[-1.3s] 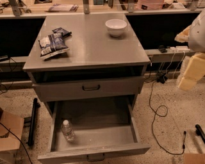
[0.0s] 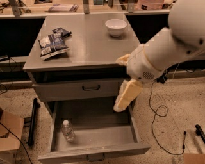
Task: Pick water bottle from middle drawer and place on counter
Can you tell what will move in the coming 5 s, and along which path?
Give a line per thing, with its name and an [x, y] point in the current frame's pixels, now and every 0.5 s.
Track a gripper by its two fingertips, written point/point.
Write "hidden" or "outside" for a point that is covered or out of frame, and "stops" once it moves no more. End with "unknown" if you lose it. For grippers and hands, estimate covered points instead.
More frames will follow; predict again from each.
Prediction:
robot gripper: [116, 61]/[116, 110] [106, 71]/[105, 117] [96, 81]/[94, 125] [87, 91]/[84, 132] [80, 101]/[78, 141] [76, 104]/[74, 141] [70, 106]/[69, 141] [64, 109]/[65, 140] [62, 114]/[62, 139] [60, 120]/[60, 136] [63, 123]/[62, 135]

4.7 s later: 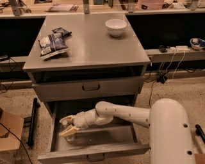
clear plastic water bottle: [68, 131] [71, 131] [85, 119] [104, 101] [115, 77] [119, 58] [117, 56] [117, 36] [111, 23] [102, 28] [96, 36]
robot gripper: [60, 121]/[60, 135] [64, 124]/[64, 135] [77, 112]/[77, 124] [95, 94]/[94, 106] [105, 69]/[105, 82] [108, 50]/[109, 64] [106, 47]/[107, 61] [105, 29]/[107, 44] [97, 17]/[101, 33] [90, 22]/[94, 37] [85, 31]/[90, 45]

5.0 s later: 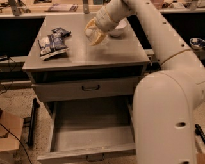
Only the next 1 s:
clear plastic water bottle: [96, 36] [93, 36] [90, 36]
robot gripper: [85, 31]/[90, 45] [81, 32]/[87, 45] [77, 32]/[83, 45]

